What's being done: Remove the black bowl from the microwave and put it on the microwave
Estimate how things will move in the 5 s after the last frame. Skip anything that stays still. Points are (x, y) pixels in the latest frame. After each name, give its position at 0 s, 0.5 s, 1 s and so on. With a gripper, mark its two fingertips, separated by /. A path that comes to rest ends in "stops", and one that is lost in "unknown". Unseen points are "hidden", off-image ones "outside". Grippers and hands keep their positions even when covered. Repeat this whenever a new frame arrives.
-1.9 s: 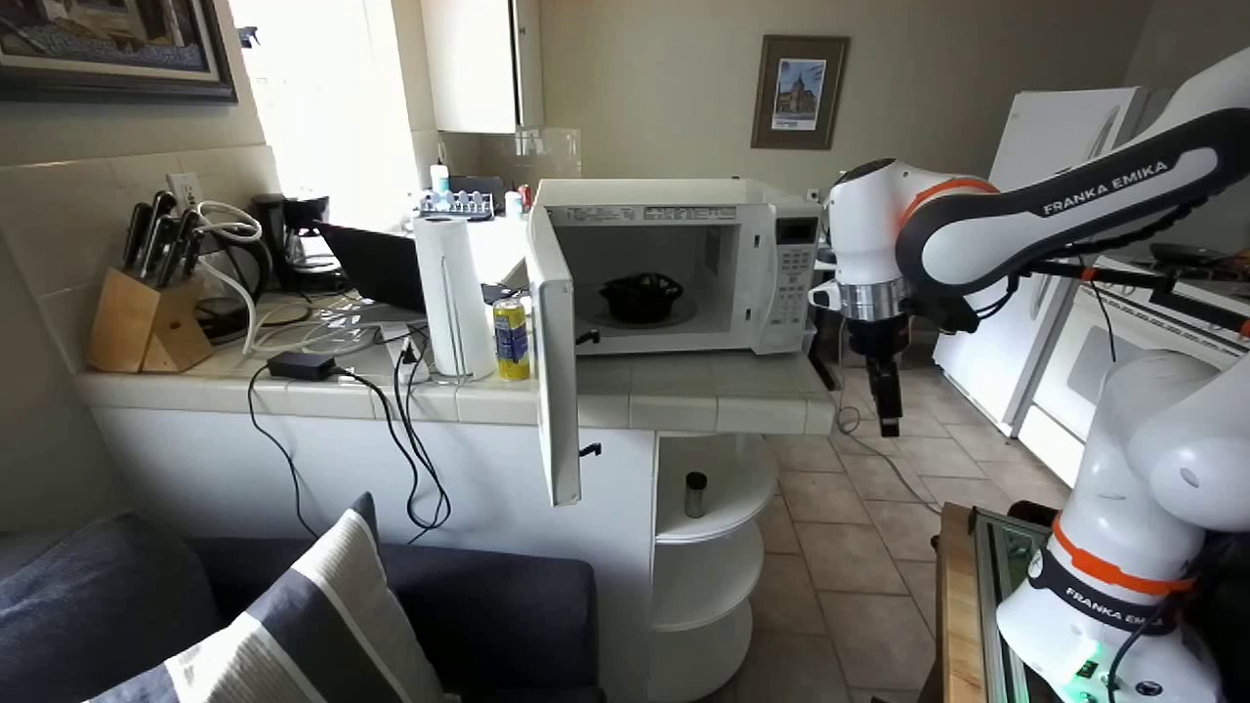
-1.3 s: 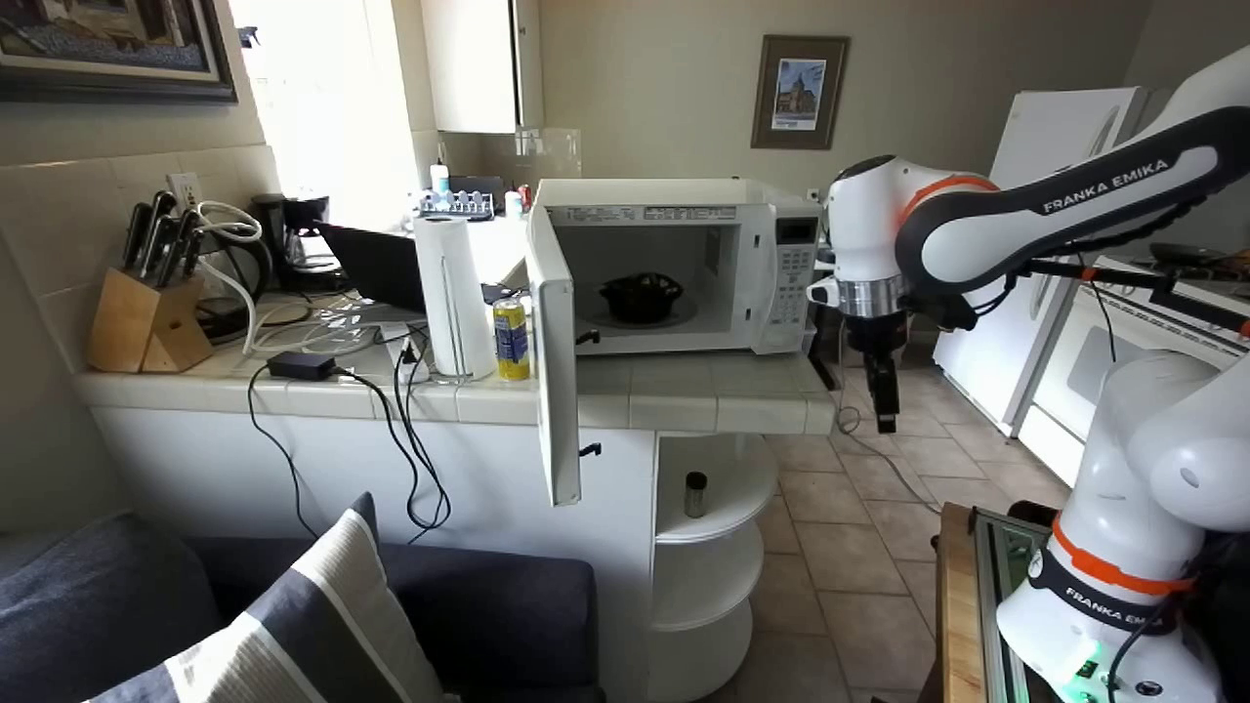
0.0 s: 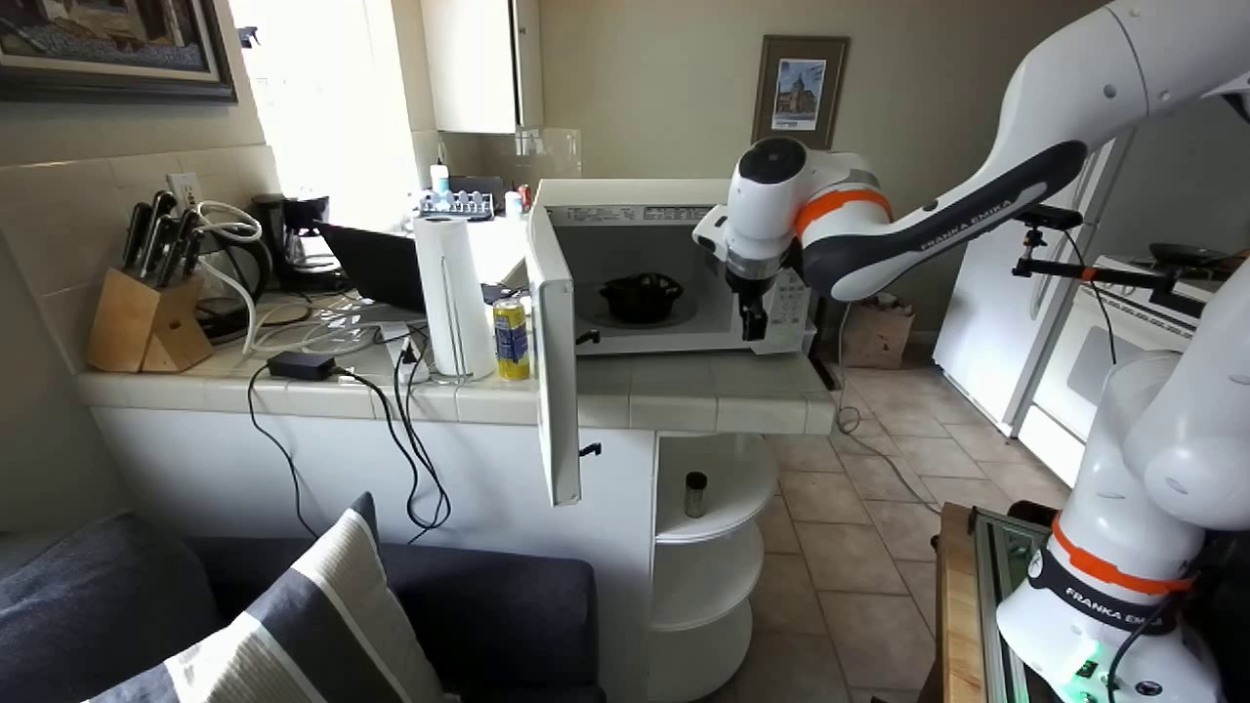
gripper: (737, 292)/(748, 335) (705, 291)/(709, 335) (694, 291)/(698, 335) (687, 282)/(691, 326) (667, 277)/(674, 318) (659, 297)/(662, 314) (652, 291)/(654, 309) (649, 303)/(649, 308) (646, 305)/(646, 308) (636, 304)/(636, 307) (647, 309)/(647, 312)

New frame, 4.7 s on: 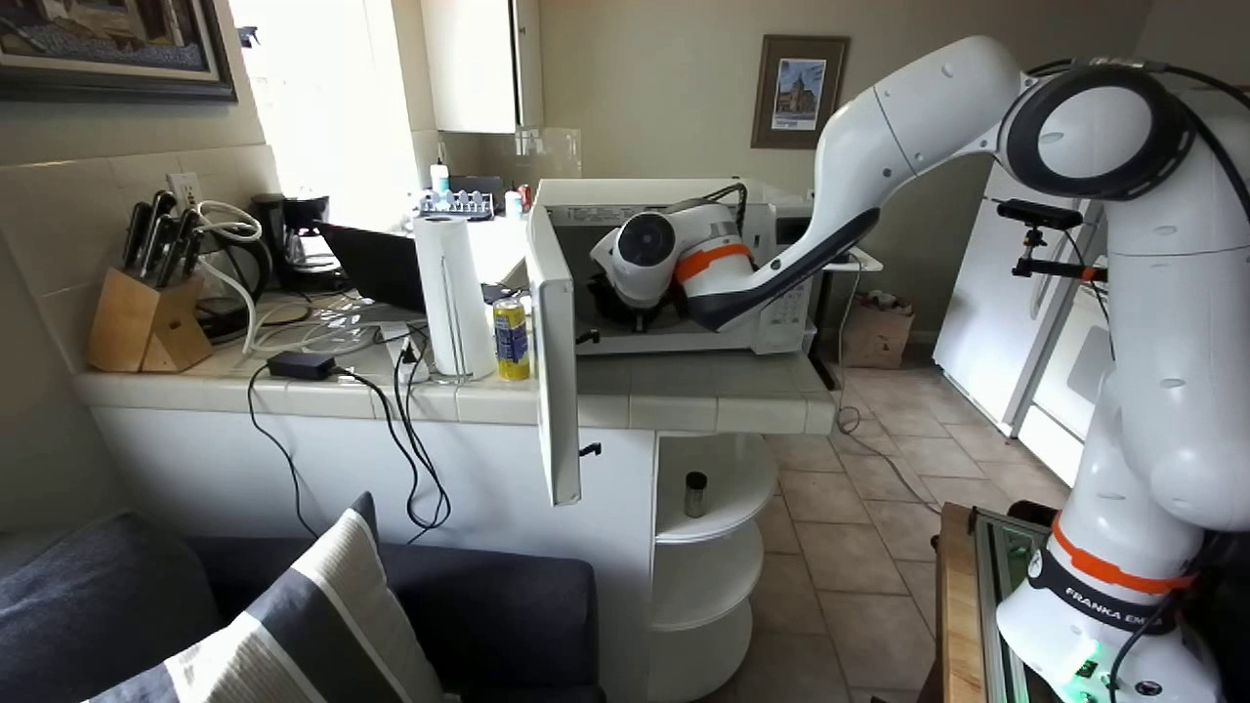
black bowl: (629, 297) (635, 292) (641, 284) (646, 264) (660, 226) (685, 166) (676, 126) (633, 135) (600, 154) (589, 165) (585, 171)
gripper: (637, 306)/(637, 310) (652, 304)/(652, 307) (664, 288)/(665, 292) (679, 267)/(681, 271) (701, 224)/(703, 228) (725, 164)/(726, 168) (702, 122)/(703, 126) (653, 133)/(653, 136) (613, 153)/(614, 157) (600, 165)/(600, 169) (600, 152)/(607, 178)

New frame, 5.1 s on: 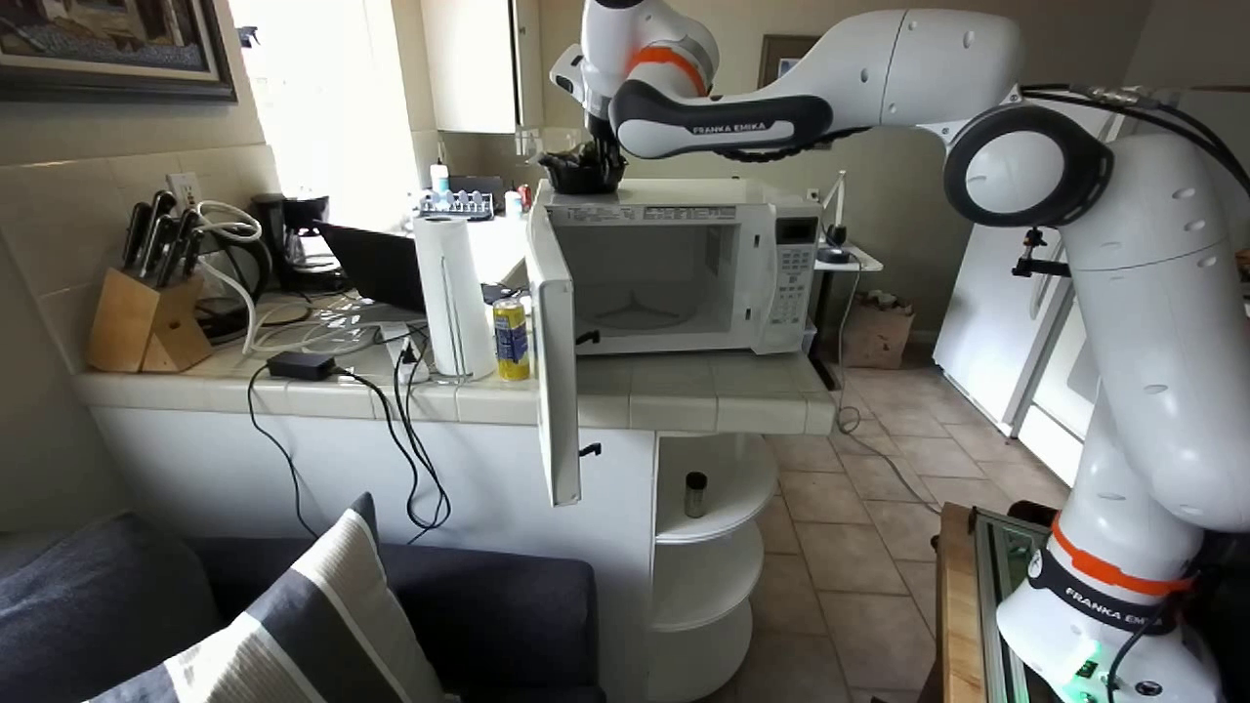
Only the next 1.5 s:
gripper: (601, 153)/(608, 181) (630, 145)/(641, 178) (680, 144)/(676, 168) (736, 181)/(714, 199)

